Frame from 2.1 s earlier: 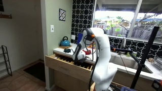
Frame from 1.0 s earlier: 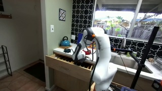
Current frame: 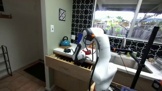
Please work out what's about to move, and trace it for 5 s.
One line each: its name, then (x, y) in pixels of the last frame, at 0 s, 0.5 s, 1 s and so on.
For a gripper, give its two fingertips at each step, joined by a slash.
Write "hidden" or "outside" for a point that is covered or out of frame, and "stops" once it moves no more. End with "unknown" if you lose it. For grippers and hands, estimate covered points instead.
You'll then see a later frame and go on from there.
gripper: (79, 67)/(78, 69) (79, 68)/(78, 69) (79, 68)/(78, 69) (79, 68)/(78, 69) (79, 68)/(78, 69) (78, 69)/(78, 69) (78, 69)/(78, 69) (78, 67)/(78, 68) (77, 62)/(76, 63) (76, 60)/(76, 61) (77, 59)/(76, 59)

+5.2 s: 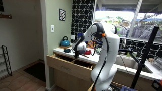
dark wooden utensil: (75, 59) (75, 55) (76, 52) (79, 51) (80, 53) stops
gripper: (76, 58)/(76, 59) (76, 55)/(76, 56) (76, 51)/(76, 52) (80, 49)/(80, 50) (82, 52)/(81, 52) (81, 53)/(80, 54) (80, 54)/(80, 54) (80, 53)/(78, 54) (81, 50)/(76, 52) (82, 49)/(77, 51) (80, 49)/(75, 51)

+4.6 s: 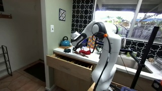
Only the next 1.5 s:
gripper: (81, 49)/(76, 52) (80, 48)/(74, 51) (79, 45)/(74, 47) (78, 43)/(72, 44)

